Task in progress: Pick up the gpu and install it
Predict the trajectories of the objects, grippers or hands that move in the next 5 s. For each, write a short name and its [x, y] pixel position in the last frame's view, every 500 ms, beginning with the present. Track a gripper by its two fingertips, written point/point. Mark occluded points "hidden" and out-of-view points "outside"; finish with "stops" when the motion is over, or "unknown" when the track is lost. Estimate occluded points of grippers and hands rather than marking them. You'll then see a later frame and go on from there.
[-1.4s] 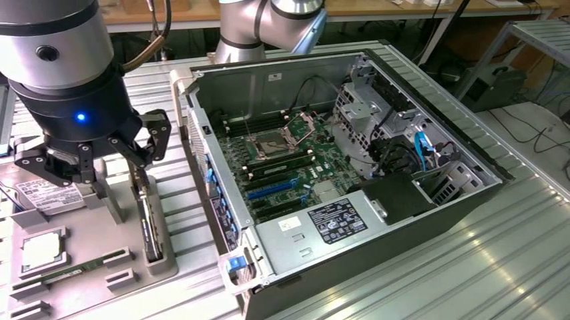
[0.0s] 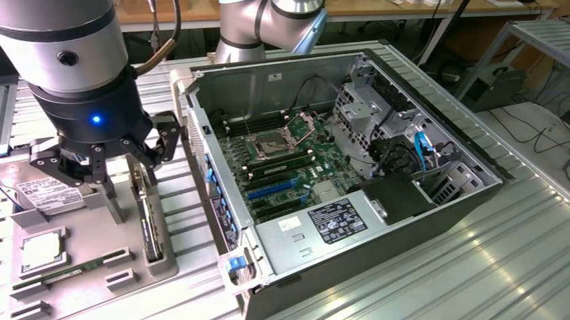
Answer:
gripper: [152, 181]/[115, 193] [152, 182]/[116, 193] [154, 184]/[117, 195] [154, 186]/[118, 196] [156, 191]/[121, 202] [157, 195]/[123, 206] [159, 200]/[125, 210] stops

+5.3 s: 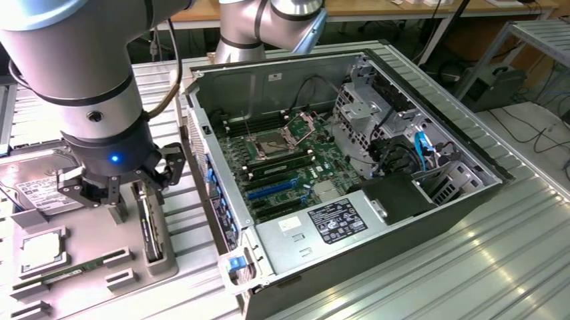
gripper: [159, 201]/[127, 211] [160, 203]/[128, 213] [161, 205]/[128, 215] [161, 207]/[129, 217] [162, 208]/[130, 218] [162, 210]/[130, 220] [162, 210]/[131, 220] [163, 212]/[131, 221] [164, 216]/[133, 226] [162, 220]/[137, 228] [156, 222]/[144, 226]

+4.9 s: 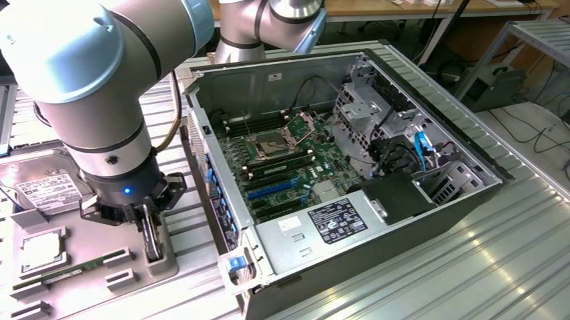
gripper: [156, 222]/[144, 226] [156, 222]/[144, 226] [156, 222]/[144, 226] [155, 220]/[142, 224] [154, 218]/[142, 222] [154, 217]/[141, 221] [154, 217]/[141, 221] [153, 215]/[140, 219] [152, 213]/[139, 217] stops

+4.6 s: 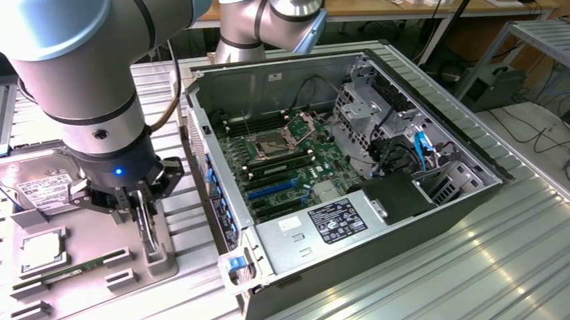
graphics card: [144, 211] [144, 210] [143, 209] [143, 209] [142, 208] [142, 206] [141, 205] [140, 203] [139, 201] stops
gripper: [152, 211]/[139, 215] [151, 210]/[138, 214] [151, 209]/[138, 213] [151, 208]/[137, 213] [151, 208]/[137, 212] [150, 207]/[137, 211] [150, 205]/[136, 209] [149, 202]/[135, 207] [148, 200]/[134, 204] stops

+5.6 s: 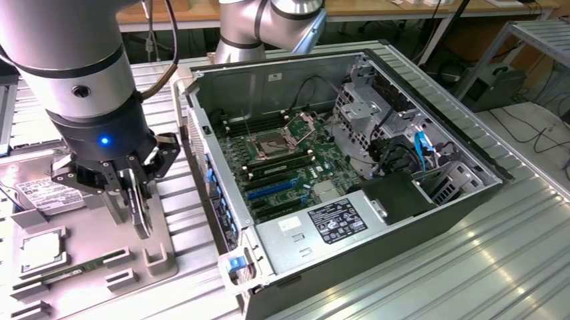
graphics card: [136, 196] [135, 194] [133, 191] [132, 188] [132, 186] [130, 184] [129, 182] [128, 179] [127, 177] [126, 174] [125, 170]
gripper: [145, 194]/[131, 199] [144, 192]/[130, 196] [143, 189]/[128, 193] [142, 186]/[127, 190] [141, 184]/[126, 188] [141, 182]/[125, 186] [140, 179]/[124, 183] [139, 178]/[124, 182] [139, 176]/[123, 180] [137, 173]/[121, 177] [136, 168]/[119, 172]

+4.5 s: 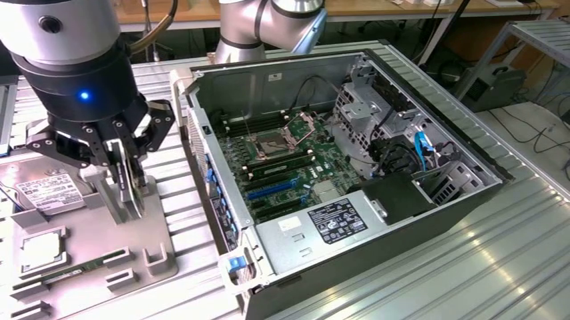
graphics card: [126, 174] [125, 170] [123, 166] [121, 162] [120, 157] [117, 152] [114, 146] [111, 138] [108, 130] [107, 127] [106, 125]
gripper: [137, 173]/[121, 177] [136, 168]/[119, 172] [134, 163]/[117, 167] [132, 159]/[115, 163] [131, 156]/[114, 160] [129, 152]/[112, 156] [127, 145]/[109, 149] [125, 139]/[106, 143] [121, 130]/[102, 134] [120, 125]/[100, 129] [119, 125]/[100, 129]

